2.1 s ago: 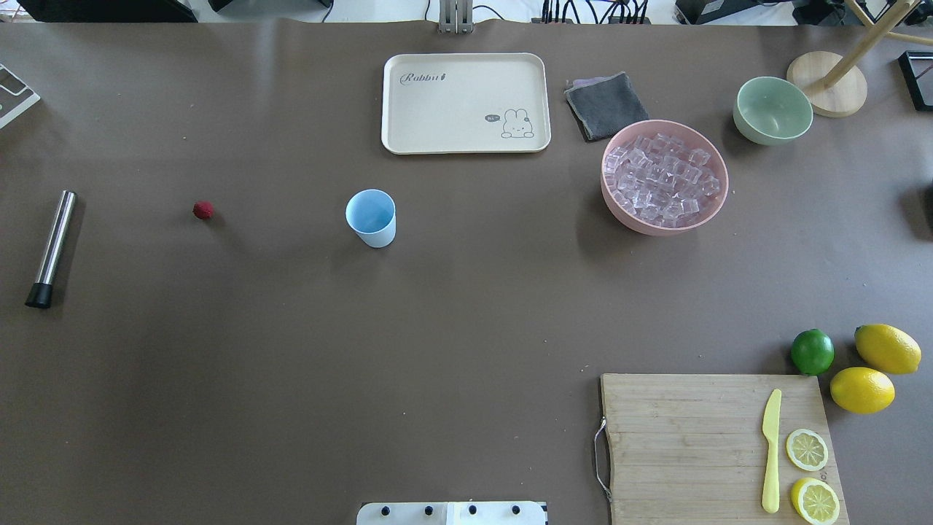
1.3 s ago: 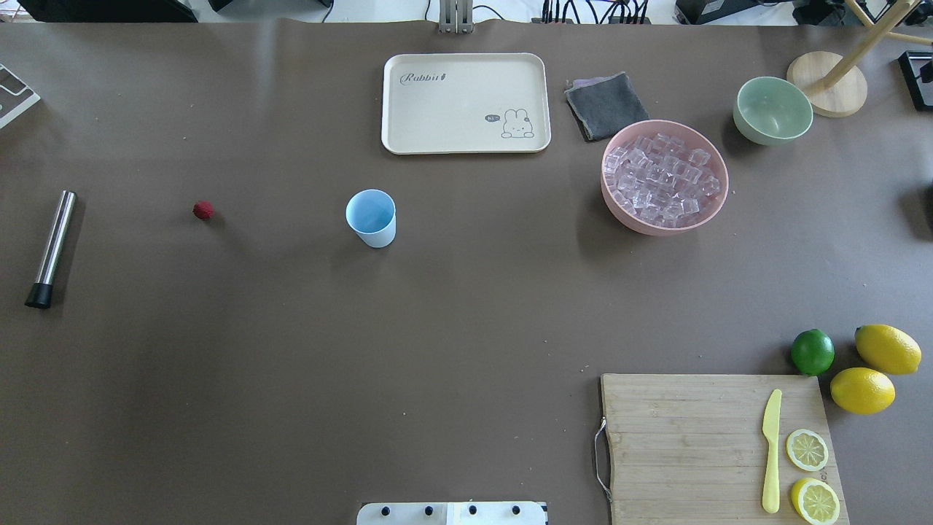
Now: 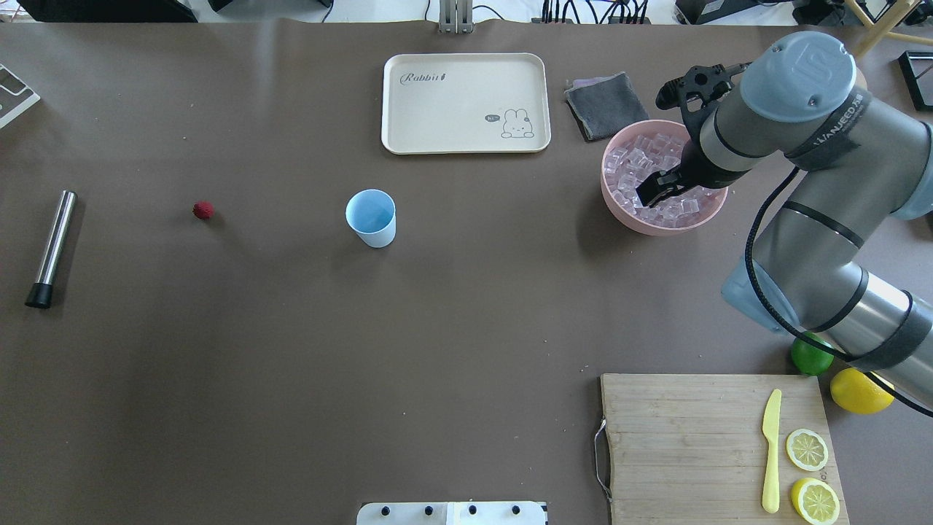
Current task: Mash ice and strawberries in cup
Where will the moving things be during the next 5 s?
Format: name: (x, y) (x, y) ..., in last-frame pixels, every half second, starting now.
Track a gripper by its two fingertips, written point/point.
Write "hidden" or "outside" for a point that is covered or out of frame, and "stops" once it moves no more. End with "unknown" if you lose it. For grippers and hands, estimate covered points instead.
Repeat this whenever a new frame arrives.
clear ice cube: (672, 206) (672, 206) (672, 206) (672, 206) (672, 206) (672, 206) (670, 202) (630, 181) (586, 162) hidden hidden
robot's right gripper: (650, 201)/(704, 181) (666, 201)/(717, 176) (666, 201)/(715, 177) (662, 197)/(700, 182) (673, 202)/(692, 194) (677, 205)/(696, 197) (680, 205)/(697, 198) (657, 180)/(672, 174) (549, 167)/(566, 163) (410, 169)/(426, 167) (371, 179)/(388, 178)

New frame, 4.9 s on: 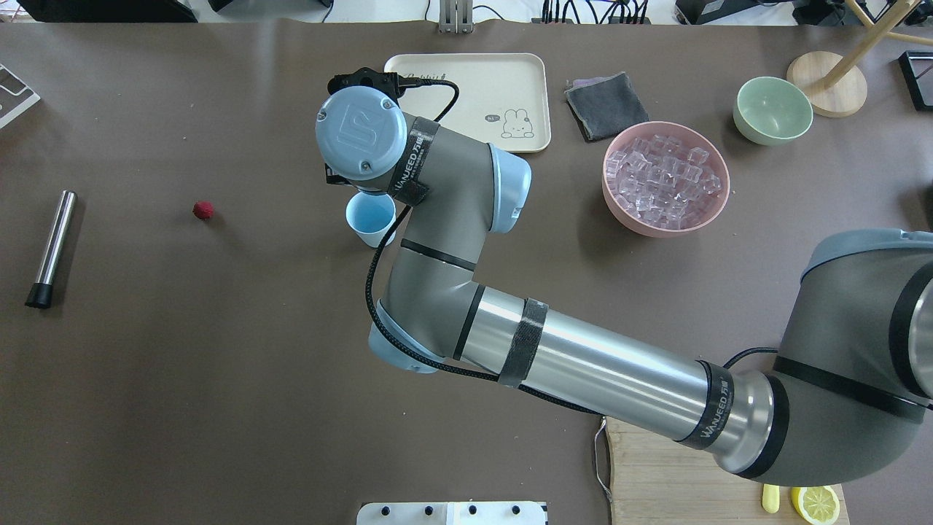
robot's right gripper: (374, 178)/(391, 177) (359, 191)/(376, 190) (347, 193)/(392, 191) (398, 158)/(457, 160) (527, 115)/(583, 122) (623, 127)/(679, 128) (640, 131)/(696, 142) (632, 153)/(689, 158) (636, 144)/(692, 131) (630, 148)/(678, 129) (623, 148)/(669, 131)

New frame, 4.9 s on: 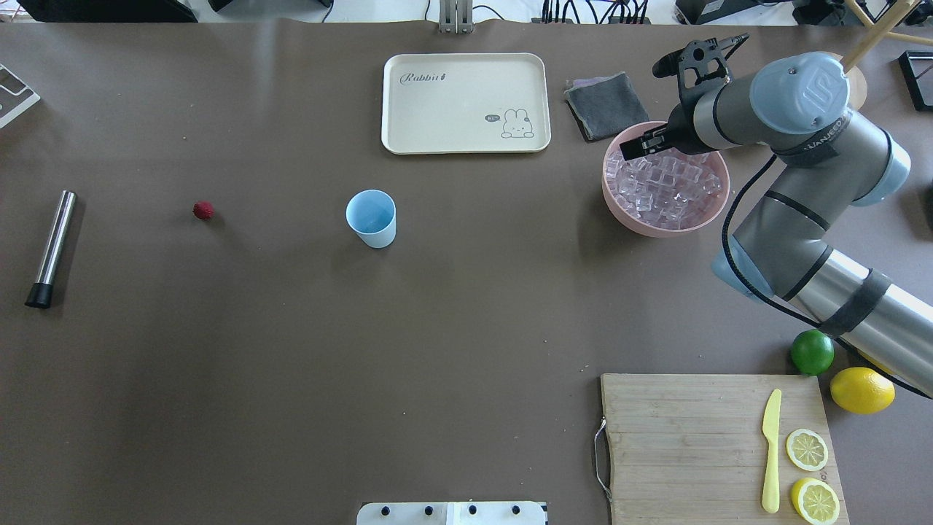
clear ice cube: (633, 160) (633, 160) (633, 160) (633, 160) (630, 162) (628, 161) hidden hidden hidden hidden (373, 223)
robot's right gripper: (624, 149)/(671, 131) (620, 148)/(655, 135) (625, 156)/(657, 147) (625, 160)/(652, 152) (632, 165)/(648, 160) (633, 165)/(645, 161) (613, 141)/(626, 138) (460, 159)/(475, 158) (365, 171)/(380, 171) (357, 185)/(371, 185) (342, 190)/(382, 190)

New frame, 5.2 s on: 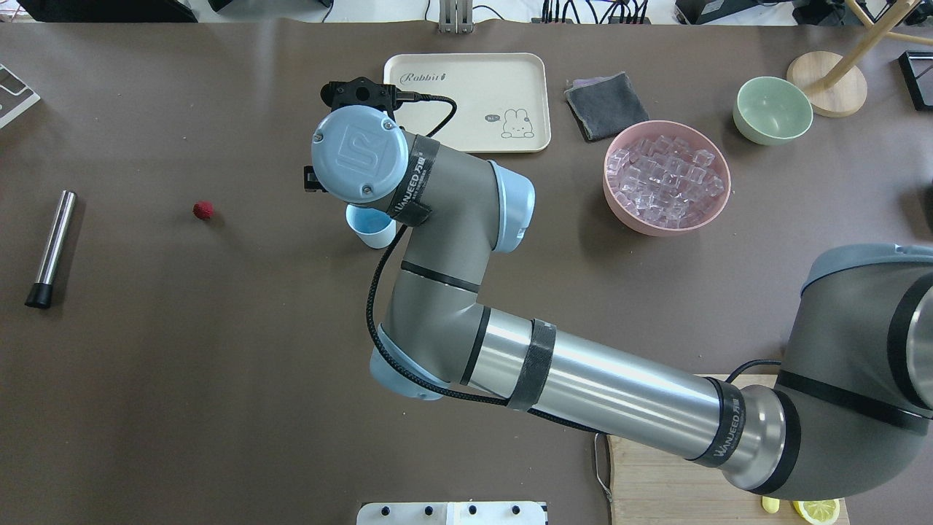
robot's right gripper: (338, 184)/(397, 184) (457, 140)/(515, 138) (587, 99)/(649, 98) (640, 109)/(696, 100) (652, 118)/(702, 87) (649, 139)/(692, 104) (653, 145)/(683, 117) (665, 152)/(686, 128) (644, 169)/(664, 144) (642, 181)/(661, 156) (646, 182)/(660, 163)

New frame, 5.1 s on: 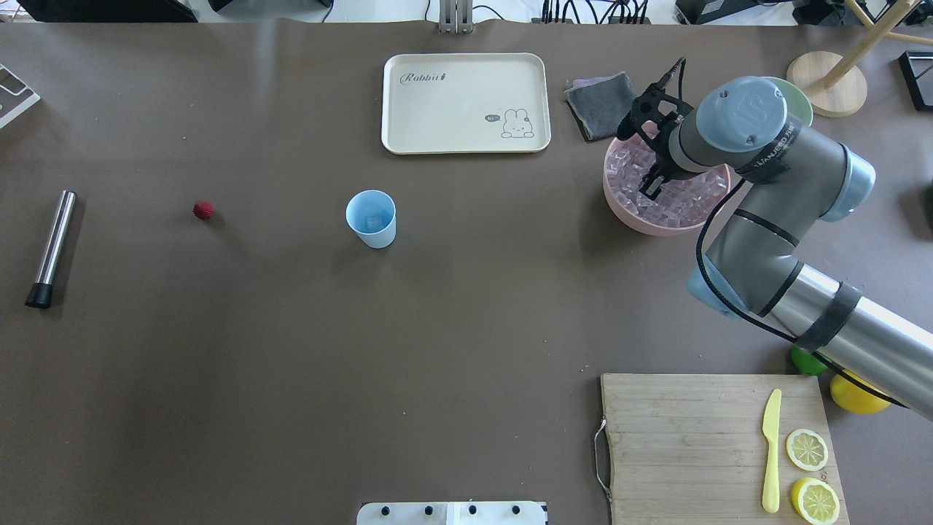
clear ice cube: (646, 194) (644, 178) (549, 173) hidden hidden hidden hidden hidden (369, 226) stops
robot's left gripper: outside outside outside outside outside outside outside outside outside outside outside/(22, 170)
robot's right gripper: (647, 181)/(660, 163) (653, 164)/(663, 151) (585, 153)/(599, 143) (405, 196)/(423, 192) (339, 207)/(358, 205) (354, 201)/(372, 198) (362, 201)/(379, 199) (341, 199)/(388, 195) (425, 166)/(480, 154) (634, 120)/(683, 102) (838, 93)/(884, 74)

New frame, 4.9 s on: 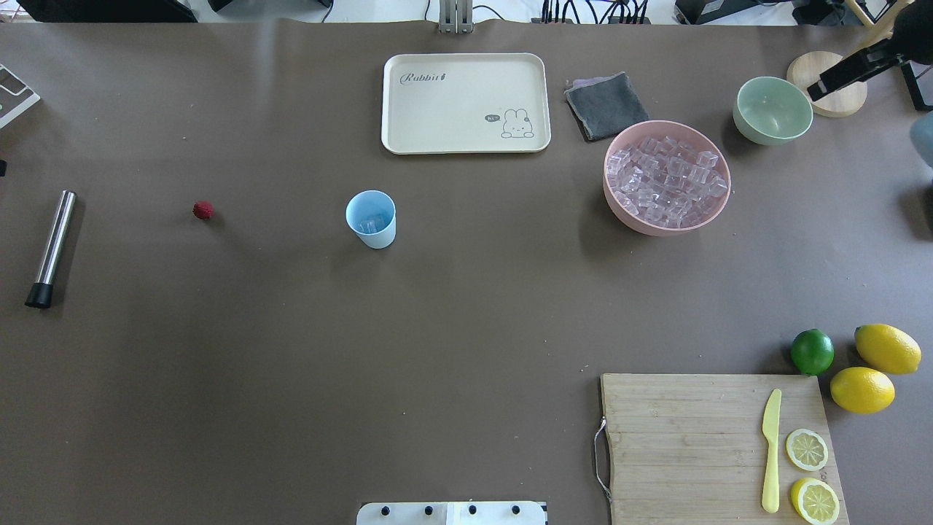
red strawberry: (203, 210) (203, 210) (203, 210) (203, 210) (203, 210) (203, 210) (203, 210) (203, 210) (209, 210) (234, 192) (268, 162)
robot's left gripper: outside/(3, 170) (87, 177)/(143, 179) (131, 189)/(184, 193) (171, 193)/(221, 200) (177, 191)/(222, 199) (176, 192)/(221, 200) (180, 194)/(218, 201) (185, 198)/(217, 203) (200, 209)/(224, 213) (213, 200)/(230, 203) (280, 160)/(299, 161)
robot's right gripper: (813, 94)/(859, 76) outside outside outside outside outside outside outside outside outside outside

